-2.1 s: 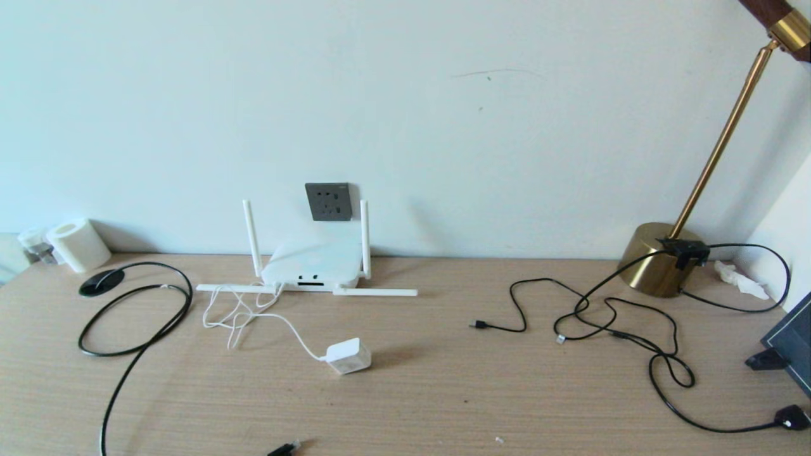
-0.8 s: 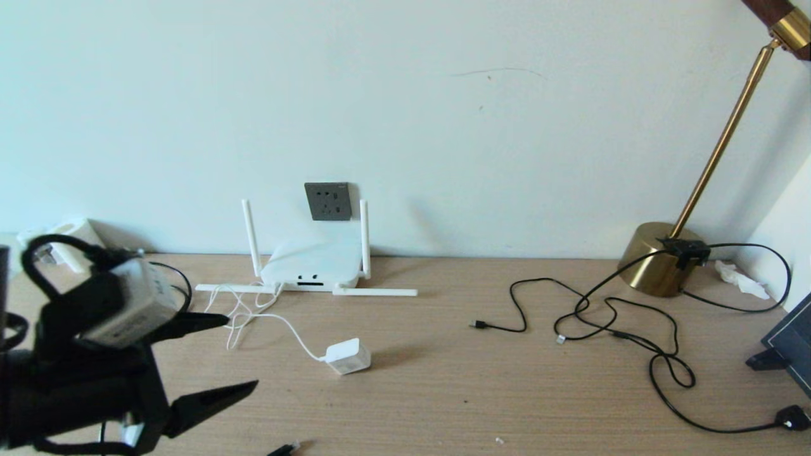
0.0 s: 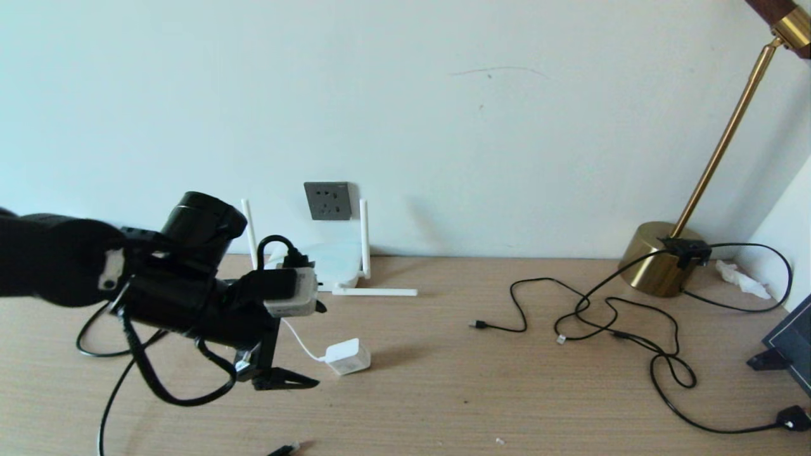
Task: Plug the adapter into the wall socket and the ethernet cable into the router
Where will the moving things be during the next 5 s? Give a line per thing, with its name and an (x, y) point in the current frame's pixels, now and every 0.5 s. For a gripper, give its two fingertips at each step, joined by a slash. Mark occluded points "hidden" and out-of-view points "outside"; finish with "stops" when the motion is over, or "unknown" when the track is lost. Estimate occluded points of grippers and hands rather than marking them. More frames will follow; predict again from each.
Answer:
white power adapter: (347, 356) (347, 356) (347, 356) (348, 357) (332, 349) (307, 337) (271, 312) (285, 235) (302, 224) (309, 233) (309, 239)
robot's left gripper: (319, 307)/(315, 377) (341, 308)/(335, 368) (351, 318)/(346, 376) (354, 332)/(350, 367) (349, 345)/(347, 360) (311, 315)/(312, 334) (258, 293)/(272, 294) (264, 226)/(279, 224) (297, 226)/(311, 225) (306, 233)/(319, 233) (305, 237)/(318, 238)

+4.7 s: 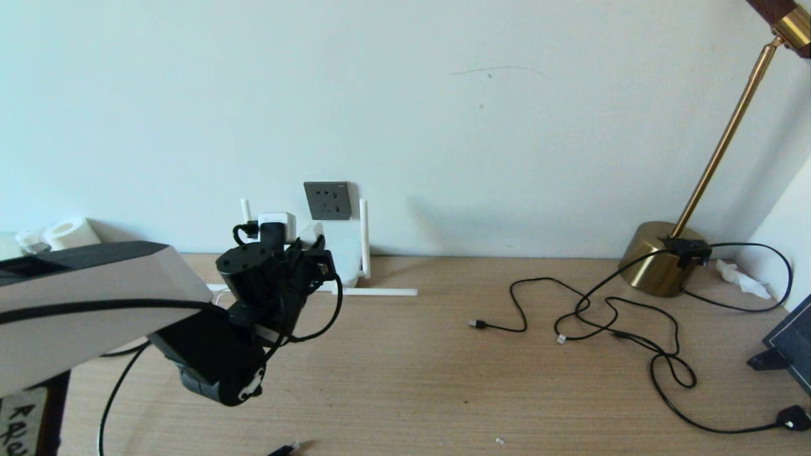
white power adapter: (310, 236) (308, 240) (305, 225) (302, 211) (304, 210) (306, 209) (308, 208) stops
robot's left gripper: (306, 235)/(320, 235) (301, 240)/(315, 241) (296, 224)/(310, 225) (295, 211)/(309, 212) (300, 211)/(314, 211) (302, 212)/(316, 212) (302, 209)/(316, 210) (302, 205)/(316, 206) (304, 207)/(318, 208) stops

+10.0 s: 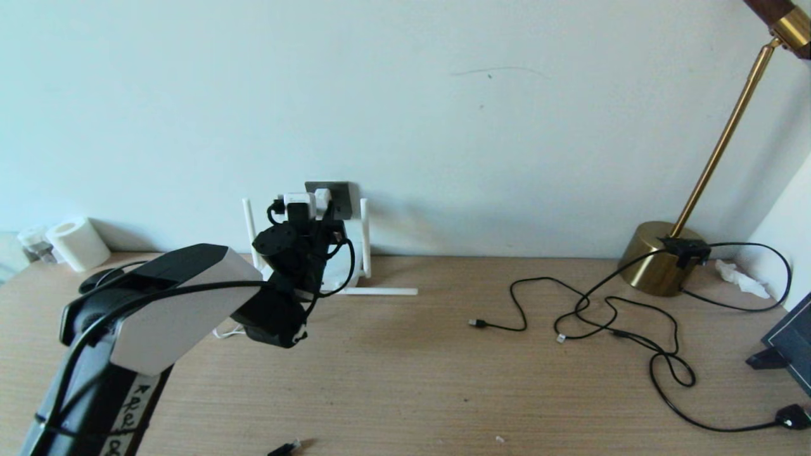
robot's left gripper: (312, 199)/(325, 199) (309, 198)/(321, 198) (308, 198)/(321, 198) (310, 200)/(322, 200) (311, 202)/(323, 202) (300, 199)/(330, 200) (298, 195)/(341, 196) (289, 194)/(340, 196) (235, 131)/(306, 144) (211, 323)/(245, 408) (212, 427)/outside

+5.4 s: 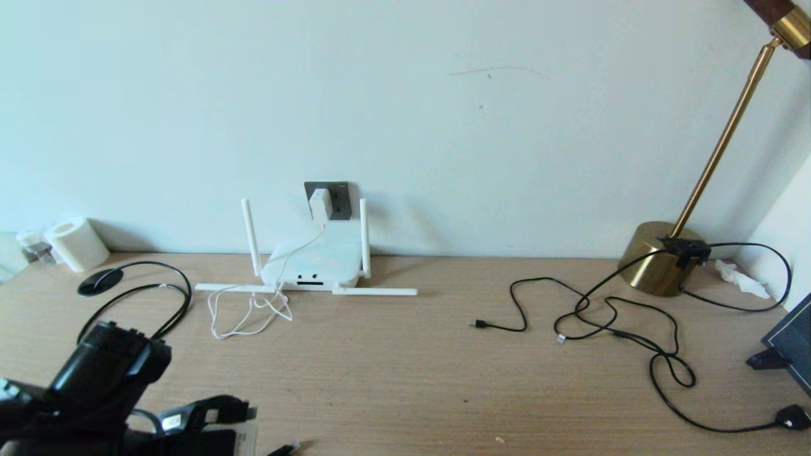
black ethernet cable plug: (284, 450) (284, 450) (284, 450) (284, 450) (284, 450) (285, 449) (289, 438) (325, 393) (392, 340) (396, 305) (391, 285)
robot's left gripper: (234, 414)/outside (255, 402)/outside (264, 396)/outside (268, 402)/outside (269, 406)/outside (271, 417)/outside (264, 449)/(264, 451) (316, 367)/(316, 370) (378, 326)/(378, 329) (378, 294)/(379, 297) (386, 264)/(387, 267)
robot's right gripper: outside outside outside outside outside outside outside outside outside outside (793, 332)/(792, 331)

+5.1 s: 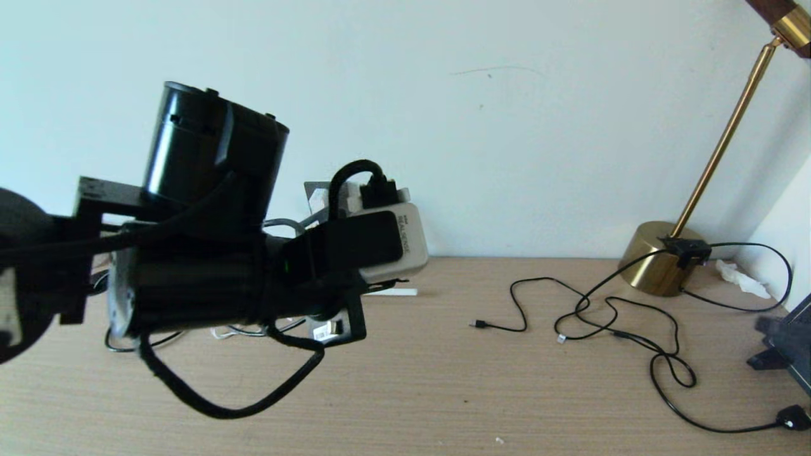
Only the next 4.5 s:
robot's left gripper: (387, 264)/(388, 267) (396, 255)/(397, 258) (414, 259)/(415, 262) (432, 263)/(433, 266) (444, 270)/(445, 273) (444, 267)/(444, 270) (451, 257)/(452, 260) (456, 261)/(457, 264) (458, 264)/(458, 268) (456, 250)/(464, 285)
robot's right gripper: (765, 318)/(765, 318) (582, 263)/(583, 263) (496, 259)/(514, 257) (481, 261)/(515, 262) (474, 261)/(514, 261) (464, 264)/(506, 266) (458, 267)/(502, 268) (469, 268)/(495, 269) (482, 269)/(484, 269) (483, 268)/(485, 268)

